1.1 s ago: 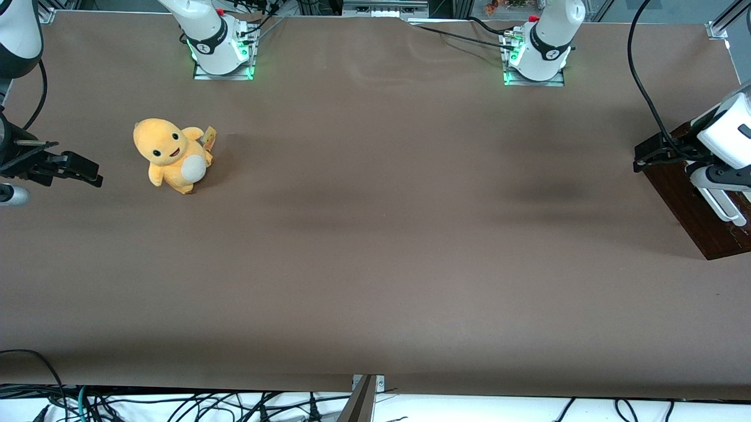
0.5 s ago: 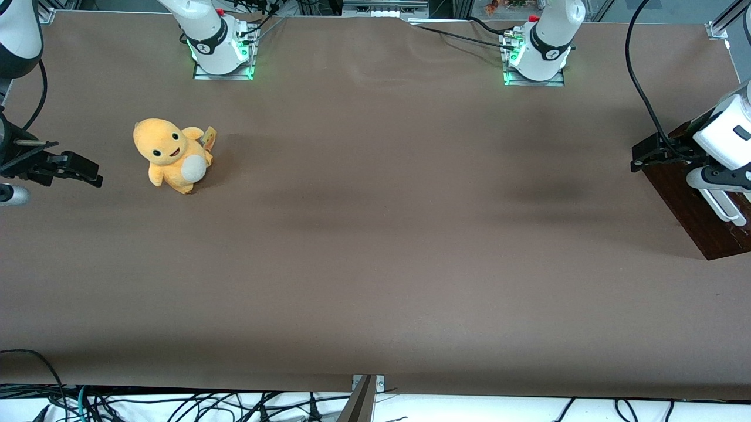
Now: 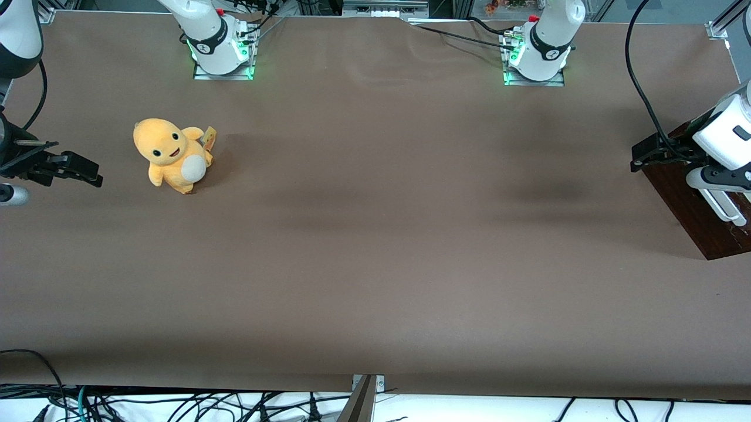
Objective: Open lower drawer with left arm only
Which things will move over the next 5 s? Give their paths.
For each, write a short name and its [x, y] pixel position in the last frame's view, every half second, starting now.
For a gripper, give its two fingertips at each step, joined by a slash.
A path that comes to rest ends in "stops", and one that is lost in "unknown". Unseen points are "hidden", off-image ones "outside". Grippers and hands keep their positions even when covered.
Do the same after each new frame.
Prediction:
gripper: [633, 168]/[681, 172] [633, 168]/[681, 172] [632, 167]/[681, 172] [631, 167]/[679, 171] [614, 169]/[657, 165] [619, 180]/[662, 174] [644, 181]/[684, 176] [679, 180]/[718, 177] [692, 178]/[720, 177] [699, 178]/[710, 178] [689, 184]/[700, 184]

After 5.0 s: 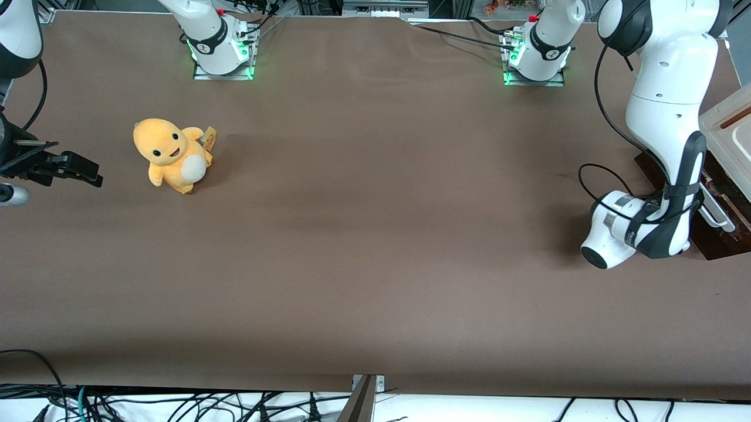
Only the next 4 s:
dark wooden drawer with white handle: [728, 190] [722, 192] [717, 194] [710, 197] stops
gripper: [689, 184]/[699, 184] [688, 187]/[690, 187] [682, 192]/[684, 192] [675, 196]/[678, 196] [656, 203]/[681, 205] [619, 210]/[659, 208] [618, 218]/[660, 213] [656, 216]/[700, 217] [642, 170]/[692, 174]

